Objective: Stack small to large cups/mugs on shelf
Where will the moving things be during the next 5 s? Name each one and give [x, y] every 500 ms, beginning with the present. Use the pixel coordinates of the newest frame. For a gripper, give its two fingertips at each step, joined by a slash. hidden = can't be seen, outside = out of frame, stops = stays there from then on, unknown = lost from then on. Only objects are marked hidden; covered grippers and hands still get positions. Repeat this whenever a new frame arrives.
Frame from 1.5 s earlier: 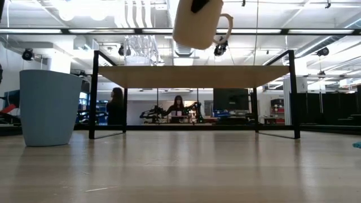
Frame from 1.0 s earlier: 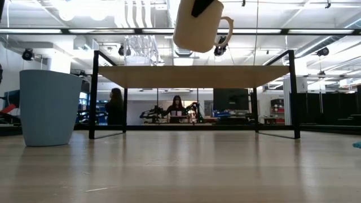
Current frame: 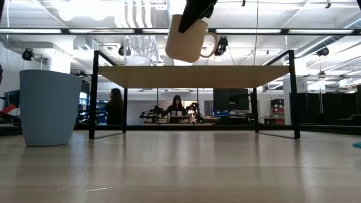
beige mug with handle: [188, 38] [188, 41] [188, 45] [186, 50] stops
robot's left gripper: outside outside outside outside outside outside outside outside [41, 42]/[37, 36] [55, 65]/[52, 61] [49, 83]/[46, 81]
robot's right gripper: [181, 31]/[181, 31] [180, 34]/[180, 34] [180, 37]/[180, 37] [180, 38]/[181, 40] [176, 35]/[178, 38] outside outside outside outside stops

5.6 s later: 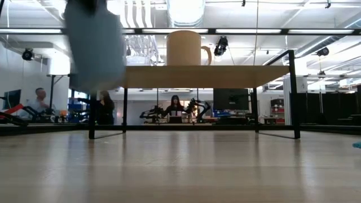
blue-grey cup: [95, 47] [134, 12] [148, 4] [163, 1] [168, 1] [162, 1] [160, 0] hidden hidden hidden hidden
robot's left gripper: [87, 21]/[87, 21] outside outside outside outside outside outside outside outside outside outside

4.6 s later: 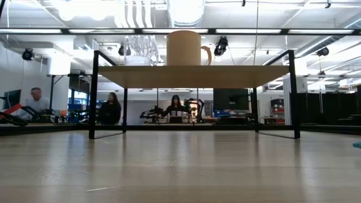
blue-grey cup: hidden hidden [157, 0] [161, 3] [180, 7] [215, 2] [233, 2] [233, 14] [238, 28] [236, 32] [237, 37]
robot's left gripper: outside outside outside outside outside outside outside outside [231, 13]/[231, 13] [230, 14]/[230, 14] [231, 22]/[231, 22]
robot's right gripper: outside outside outside outside outside outside outside outside outside [275, 13]/[278, 14] [272, 20]/[275, 21]

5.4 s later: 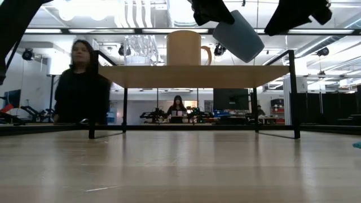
blue-grey cup: [238, 36] [236, 39] [234, 43] [232, 45] [234, 44] [236, 43] [231, 46] [227, 44] stops
robot's left gripper: [231, 20]/[231, 20] [230, 23]/[230, 23] [229, 26]/[229, 26] [229, 29]/[229, 29] [232, 25]/[232, 24] [234, 25]/[234, 23] [235, 43]/[235, 42] [229, 42]/[229, 42] [229, 40]/[229, 40] [232, 36]/[231, 34] [234, 34]/[233, 32]
robot's right gripper: [265, 33]/[268, 34] [255, 39]/[258, 40] [250, 41]/[253, 43] [248, 42]/[251, 43] [246, 45]/[249, 46] [246, 45]/[249, 46] [246, 46]/[249, 47] [246, 48]/[249, 49] [246, 48]/[249, 49] [244, 47]/[248, 48] [242, 46]/[245, 47]

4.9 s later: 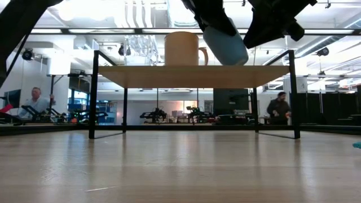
blue-grey cup: [226, 43] [224, 41] [222, 40] [221, 38] [219, 42] [218, 47] [220, 46] [225, 45] stops
robot's left gripper: [234, 34]/[233, 32] [234, 33]/[234, 32] [233, 35]/[232, 34] [231, 30]/[231, 29] [227, 39]/[227, 38] [225, 43]/[224, 42] [222, 43]/[222, 41] [227, 28]/[227, 26] [227, 28]/[227, 26] [228, 21]/[228, 20] [223, 11]/[223, 10]
robot's right gripper: [242, 45]/[246, 47] [240, 45]/[243, 47] [240, 51]/[243, 53] [239, 56]/[243, 58] [237, 53]/[240, 55] [239, 56]/[242, 58] [246, 46]/[249, 48] [245, 50]/[248, 52] [242, 52]/[245, 54] stops

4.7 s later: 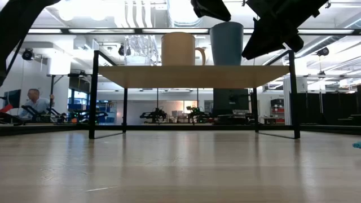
robot's left gripper: [228, 17]/[228, 15] outside outside outside outside outside outside [99, 11]/[99, 7] [89, 26]/[88, 22] [86, 37]/[85, 33] [87, 45]/[86, 41]
robot's right gripper: [242, 56]/[245, 58] [244, 42]/[246, 45] outside/[259, 3] outside outside outside outside outside outside [297, 4]/[292, 10] [296, 20]/[292, 25]

